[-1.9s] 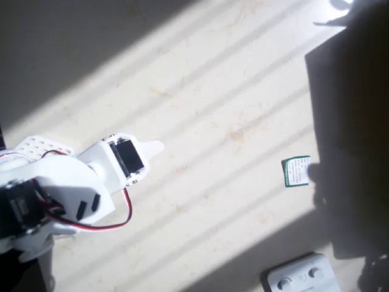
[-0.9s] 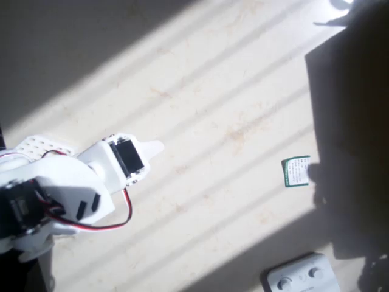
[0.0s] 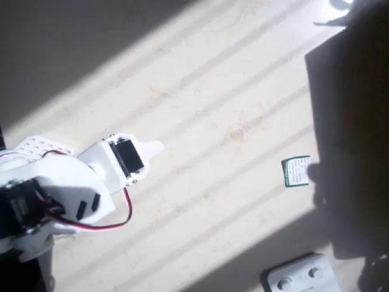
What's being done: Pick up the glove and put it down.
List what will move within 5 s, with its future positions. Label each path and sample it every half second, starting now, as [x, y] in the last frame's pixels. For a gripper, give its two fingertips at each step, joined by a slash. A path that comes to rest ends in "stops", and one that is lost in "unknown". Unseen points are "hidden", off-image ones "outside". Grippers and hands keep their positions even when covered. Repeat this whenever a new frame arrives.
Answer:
gripper: [156, 148]/[156, 148] [186, 143]/[186, 143] [250, 109]/[250, 109] outside outside outside outside outside stops

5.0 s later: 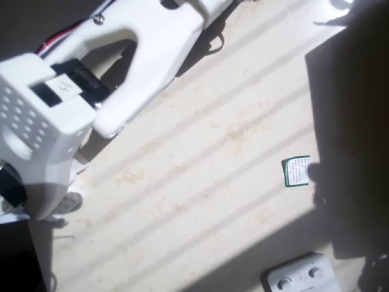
gripper: outside outside [370, 51]/[370, 50] outside [372, 261]/[372, 262] [314, 241]/[315, 241] [301, 230]/[301, 230] [300, 230]/[306, 231] [300, 230]/[323, 234] [303, 228]/[326, 232] [326, 230]/[327, 231]

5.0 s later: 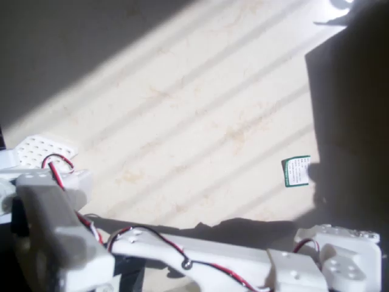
gripper: [331, 229]/[332, 229] [354, 137]/[355, 137] [331, 122]/[332, 121] [330, 122]/[330, 122] [335, 126]/[335, 126] [359, 135]/[359, 135] [271, 156]/[271, 156] [214, 164]/[214, 164] [206, 162]/[206, 162] [195, 156]/[195, 156] [178, 157]/[178, 157]

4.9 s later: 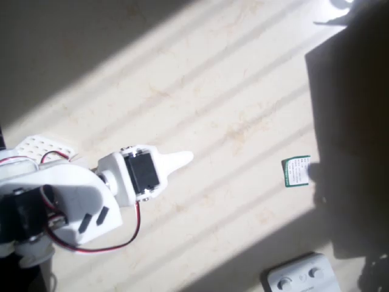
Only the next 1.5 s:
gripper: [187, 156]/[187, 156] [161, 159]/[161, 159] stops

